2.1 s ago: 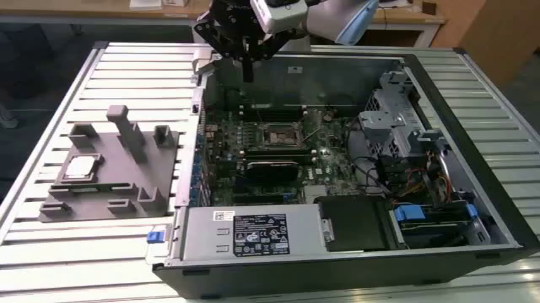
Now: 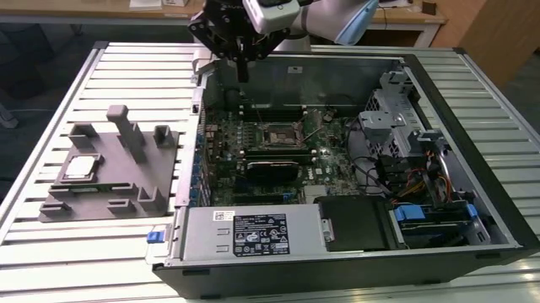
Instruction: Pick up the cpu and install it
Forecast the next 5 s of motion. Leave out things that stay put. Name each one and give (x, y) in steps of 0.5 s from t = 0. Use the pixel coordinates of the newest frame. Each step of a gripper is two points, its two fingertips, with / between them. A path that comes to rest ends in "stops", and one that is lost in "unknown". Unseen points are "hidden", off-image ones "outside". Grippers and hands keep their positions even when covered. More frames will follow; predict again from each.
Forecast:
gripper: (245, 85)/(244, 85) (242, 85)/(242, 85) (240, 85)/(240, 85) (238, 85)/(237, 85) (235, 85)/(235, 85) (233, 85)/(233, 85) (231, 85)/(231, 85) (228, 86)/(228, 86) (226, 86)/(226, 86) stops

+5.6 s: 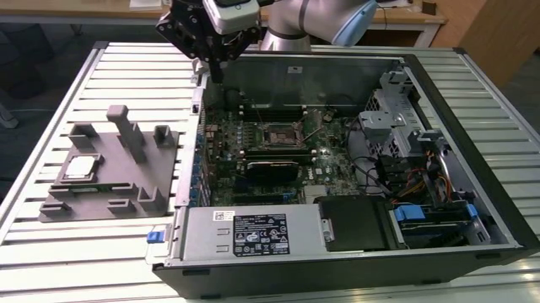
gripper: (220, 86)/(219, 86) (218, 86)/(217, 86) (216, 86)/(215, 86) (214, 86)/(214, 86) (212, 86)/(212, 86) (210, 86)/(210, 86) (208, 86)/(208, 86) (206, 86)/(206, 86) (203, 87)/(203, 87) (199, 87)/(199, 87) (192, 87)/(192, 87)

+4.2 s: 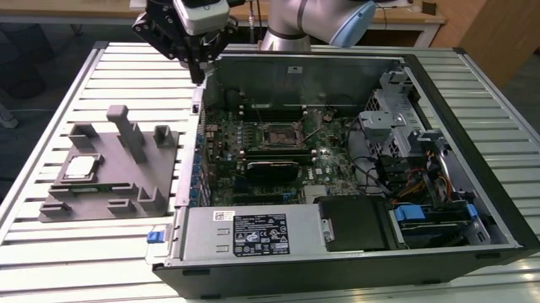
gripper: (202, 87)/(201, 87) (197, 87)/(196, 87) (189, 87)/(188, 87) (181, 87)/(181, 87) (175, 87)/(175, 87) (169, 87)/(169, 87) (163, 88)/(162, 88) (154, 88)/(154, 88) (148, 88)/(148, 88) (143, 88)/(143, 88) (138, 88)/(137, 88)

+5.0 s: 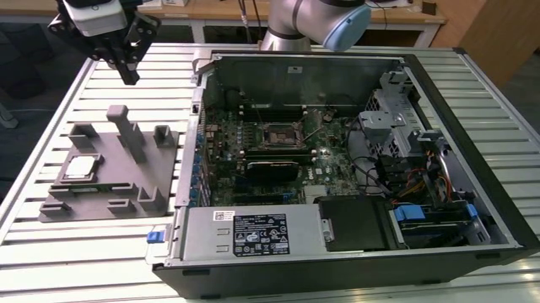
gripper: (138, 88)/(137, 88) (131, 89)/(131, 89) (122, 89)/(121, 89) (106, 90)/(106, 90) (90, 91)/(90, 91) (79, 91)/(78, 91) (68, 92)/(68, 92) (59, 93)/(59, 93) (49, 93)/(49, 93) (41, 94)/(41, 94) (34, 94)/(33, 94)

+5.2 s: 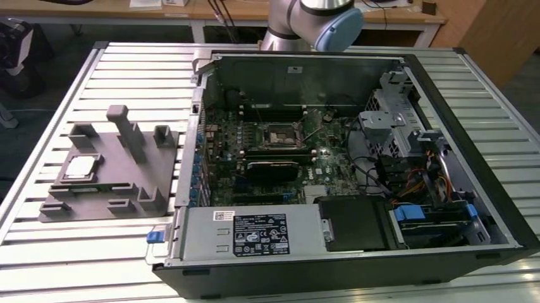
gripper: (31, 94)/(30, 94) (26, 95)/(26, 95) (26, 97)/(26, 97) (29, 101)/(28, 101) (38, 106)/(29, 105) (48, 109)/(27, 109) (57, 112)/(21, 112) (62, 116)/(22, 116) (65, 120)/(25, 121) (67, 124)/(29, 125) (70, 128)/(31, 129)

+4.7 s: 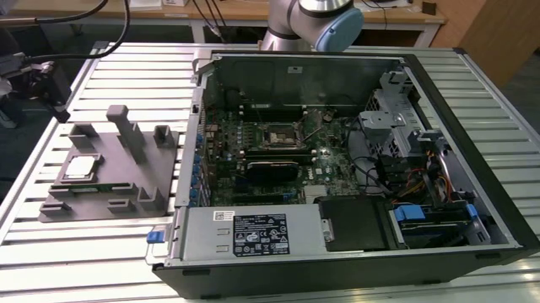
gripper: (69, 126)/(30, 126) (71, 129)/(32, 130) (73, 133)/(35, 134) (74, 135)/(36, 136) (76, 138)/(38, 139) (77, 140)/(40, 141) (78, 141)/(42, 142) (79, 143)/(43, 144) (82, 147)/(46, 148) (84, 150)/(48, 151) (86, 152)/(51, 153)

